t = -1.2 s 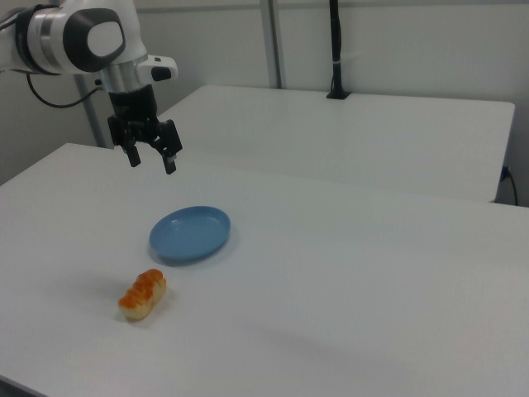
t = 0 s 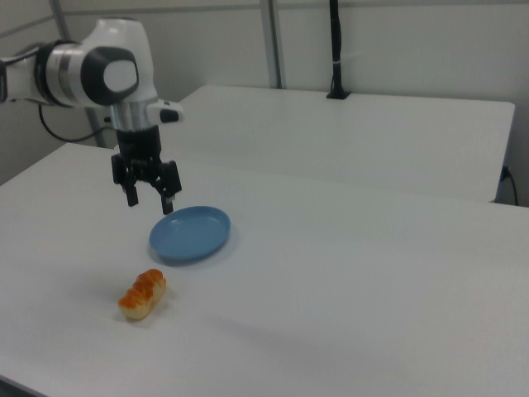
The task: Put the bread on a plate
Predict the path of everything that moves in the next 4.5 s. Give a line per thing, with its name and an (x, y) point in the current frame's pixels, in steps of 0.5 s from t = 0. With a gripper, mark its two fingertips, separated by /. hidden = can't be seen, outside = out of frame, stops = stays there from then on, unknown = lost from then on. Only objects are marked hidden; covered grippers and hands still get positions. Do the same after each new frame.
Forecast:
orange-topped bread roll: (143, 294) (143, 294) (143, 294) (143, 267) (142, 216) (151, 195) (173, 219) (186, 232) stops
gripper: (166, 212)/(135, 205) (165, 264)/(133, 259) (157, 297)/(125, 292) (151, 296)/(139, 294) (141, 228)/(135, 227) (160, 186)/(152, 184) (192, 219)/(183, 217) (198, 228)/(173, 221) (195, 188)/(170, 179) (179, 169)/(153, 160)

